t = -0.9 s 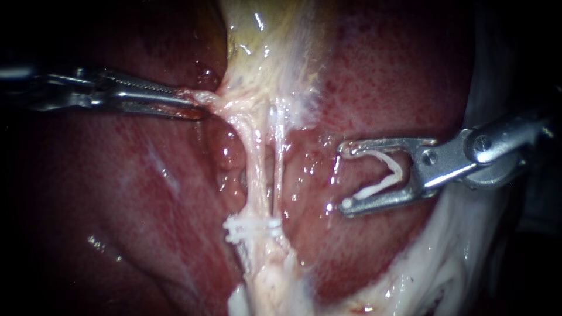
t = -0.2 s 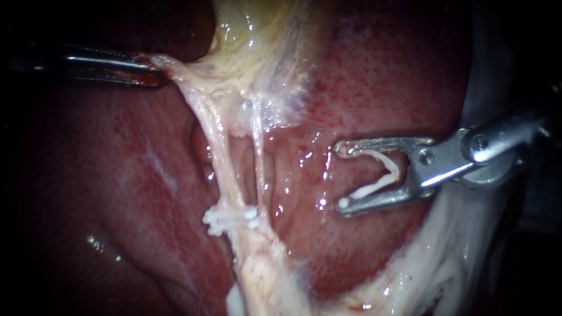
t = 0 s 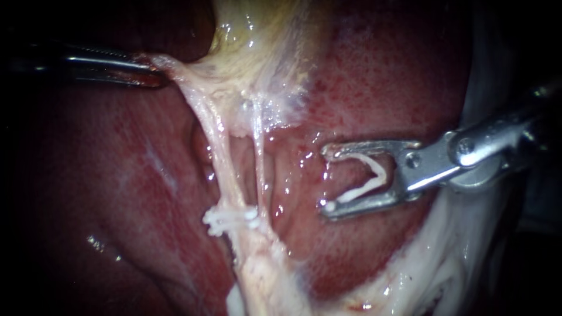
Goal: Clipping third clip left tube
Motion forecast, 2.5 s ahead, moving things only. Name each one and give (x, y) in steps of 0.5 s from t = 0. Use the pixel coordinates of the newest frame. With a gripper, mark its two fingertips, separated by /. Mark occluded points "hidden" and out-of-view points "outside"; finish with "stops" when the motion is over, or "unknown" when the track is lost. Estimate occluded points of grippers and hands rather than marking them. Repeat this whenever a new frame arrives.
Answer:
white surgical clip: (357, 180) (295, 198) (278, 189) (261, 184) (228, 184) (216, 179)
right gripper: (322, 151)/(322, 212) (269, 176)/(262, 226) (251, 168)/(243, 214) (239, 165)/(227, 208) (200, 167)/(192, 208) (185, 163)/(174, 201)

